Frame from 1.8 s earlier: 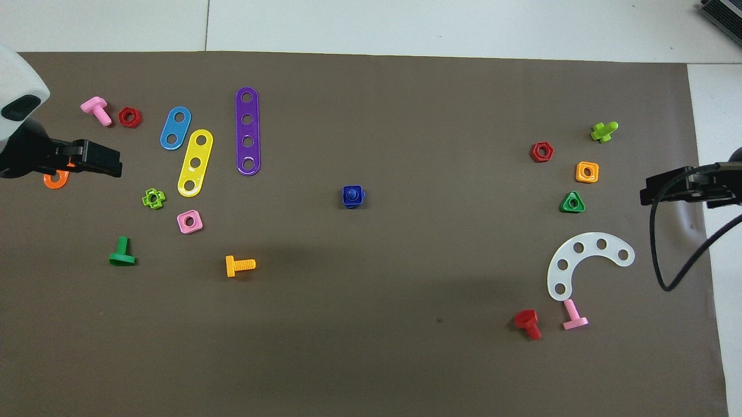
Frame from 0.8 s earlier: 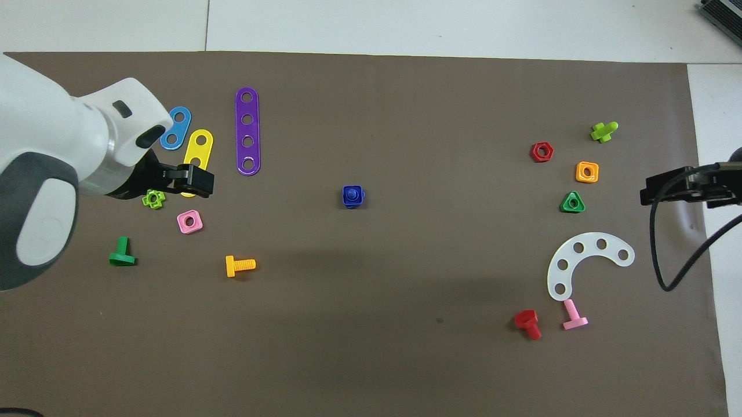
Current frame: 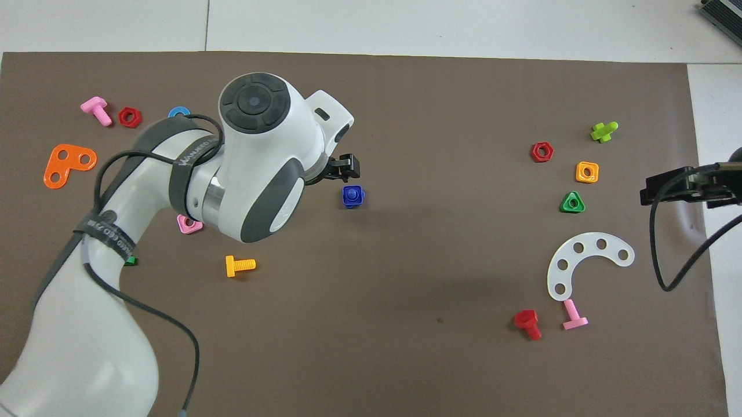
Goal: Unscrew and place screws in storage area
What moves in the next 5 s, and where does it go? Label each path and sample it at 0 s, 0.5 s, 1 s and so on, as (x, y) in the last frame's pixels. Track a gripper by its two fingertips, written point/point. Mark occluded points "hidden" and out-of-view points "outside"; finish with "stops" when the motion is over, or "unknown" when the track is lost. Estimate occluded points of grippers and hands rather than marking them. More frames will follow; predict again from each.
robot's left gripper: (340, 175)/(293, 177) (366, 175)/(324, 176) (366, 180)/(327, 181) (368, 189)/(332, 189) (369, 197)/(335, 197) (368, 199)/(338, 199) (366, 200)/(340, 200) (363, 200)/(342, 200) (362, 200)/(342, 201) (360, 201)/(340, 201) (359, 192)/(338, 193)

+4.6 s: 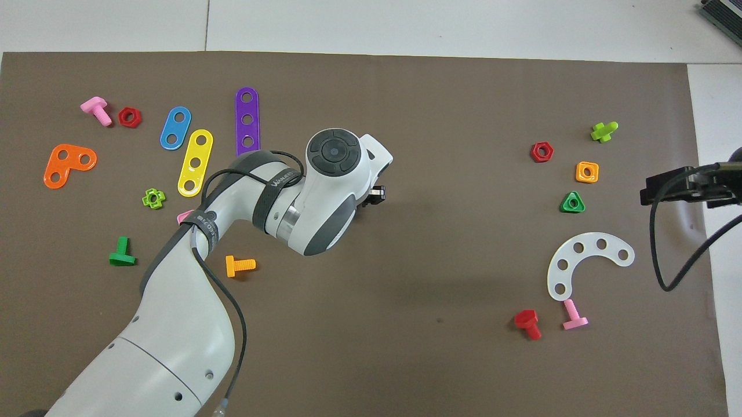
blue square nut: hidden hidden (328, 170) (243, 162) (230, 178) (236, 190) stops
robot's left gripper: (360, 200)/(340, 201) (359, 192)/(338, 192) (332, 171)/(310, 173) (257, 161)/(236, 160) (241, 194)/(220, 190) (233, 186)/(192, 179) (167, 171)/(114, 167) (117, 178)/(56, 177) (119, 180)/(59, 181) (121, 192)/(62, 192) (121, 196)/(60, 196)
robot's right gripper: (706, 202)/(644, 199) (706, 202)/(644, 199) (706, 202)/(644, 199) (706, 202)/(644, 199) (699, 201)/(637, 199) (608, 173)/(550, 173) (431, 166)/(383, 163) (376, 165)/(333, 165) (369, 183)/(329, 185) (366, 194)/(342, 195) (360, 190)/(340, 191)

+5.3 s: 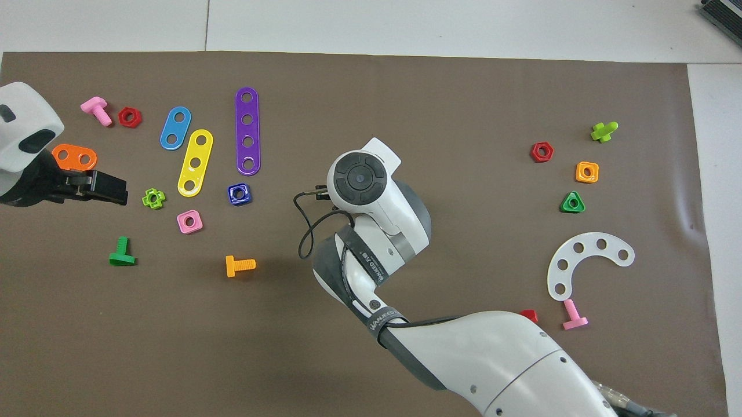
blue triangular-head screw: hidden hidden hidden (467, 156) (519, 182) (525, 197) stops
robot's right gripper: (361, 191)/(341, 192) (357, 193)/(348, 194) (365, 177)/(357, 177) (484, 158)/(474, 158) (529, 187)/(521, 187) (531, 197)/(523, 197) (555, 186)/(521, 184) (649, 174)/(597, 167) (716, 206)/(653, 198) stops

